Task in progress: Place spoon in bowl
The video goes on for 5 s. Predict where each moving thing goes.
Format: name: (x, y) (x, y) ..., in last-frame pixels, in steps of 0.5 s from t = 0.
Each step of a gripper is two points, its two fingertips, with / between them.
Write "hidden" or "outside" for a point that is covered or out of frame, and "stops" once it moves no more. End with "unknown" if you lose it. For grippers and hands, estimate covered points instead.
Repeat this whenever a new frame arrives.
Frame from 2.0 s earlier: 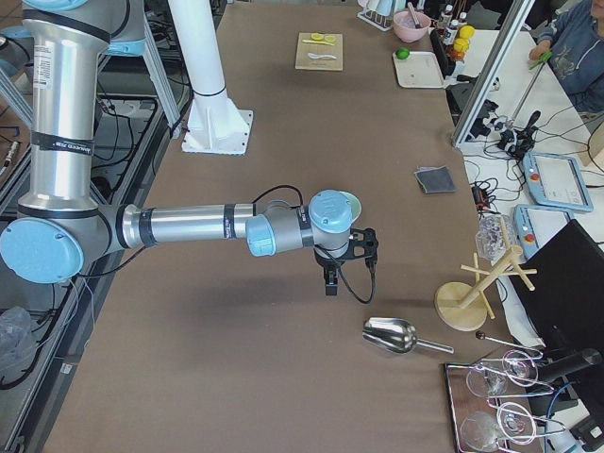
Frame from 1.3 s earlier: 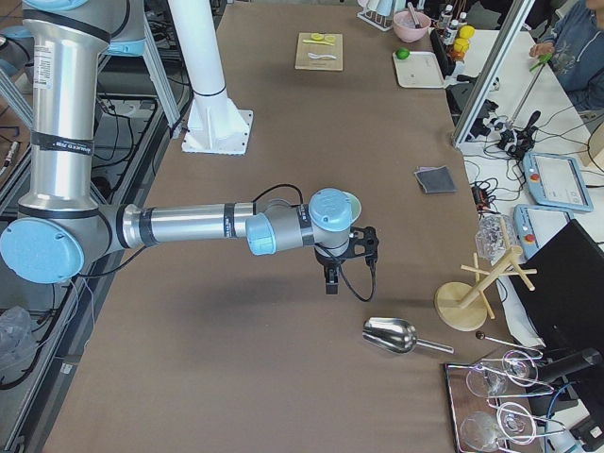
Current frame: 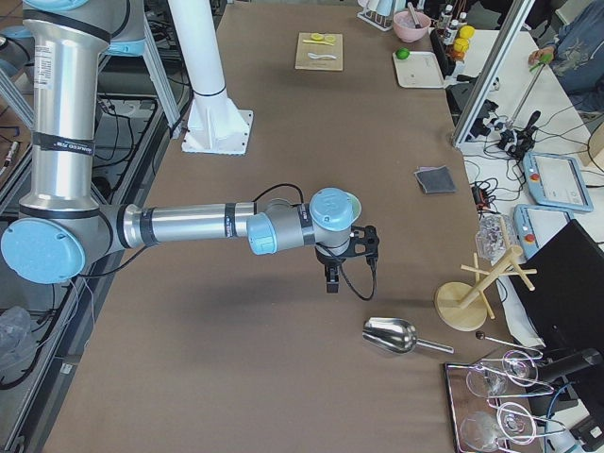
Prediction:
pale green bowl: (343, 209) (343, 209) (343, 209) (343, 209) (343, 210) (338, 196) (330, 169) (321, 142) (312, 127) (302, 126) (296, 126)
left gripper: (332, 293)/(332, 286) (335, 271)/(335, 265) (338, 251)/(338, 244) (339, 241)/(339, 235) (340, 232)/(340, 227) (336, 213)/(336, 208) (328, 185)/(328, 180) (319, 156)/(319, 152) (310, 140)/(310, 136) (299, 138)/(299, 135) (294, 140)/(294, 136)
right gripper: outside outside (343, 9)/(343, 6) (340, 19)/(340, 16) (337, 29)/(337, 26) (335, 38)/(335, 34) (333, 46)/(333, 42) (331, 54)/(331, 50) (330, 59)/(330, 55) stops

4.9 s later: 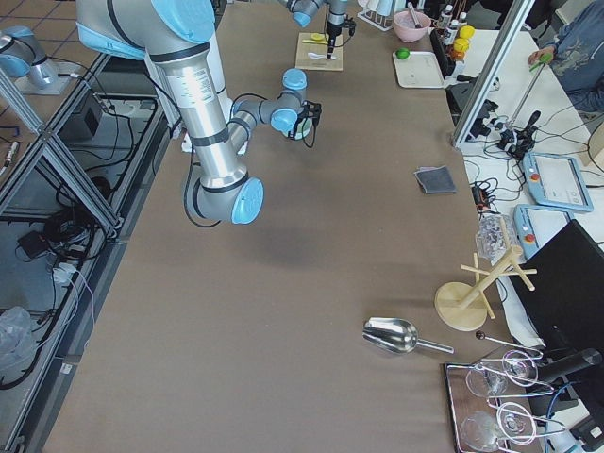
white spoon: (322, 57) (324, 58) (326, 66) (322, 82) (312, 106) (307, 116) (303, 121) stops
left gripper: (293, 140)/(293, 136) (297, 143)/(297, 138) (305, 168)/(305, 162) (310, 191)/(310, 185) (312, 209)/(312, 203) (313, 224)/(313, 218) (314, 239)/(314, 232) (317, 252)/(317, 246) (321, 265)/(321, 258) (325, 277)/(325, 270) (326, 280)/(326, 273)
right gripper: (329, 59)/(329, 56) (333, 60)/(333, 57) (335, 67)/(335, 64) (331, 83)/(331, 80) (321, 107)/(321, 105) (324, 98)/(324, 95) (330, 80)/(330, 76) outside outside outside outside

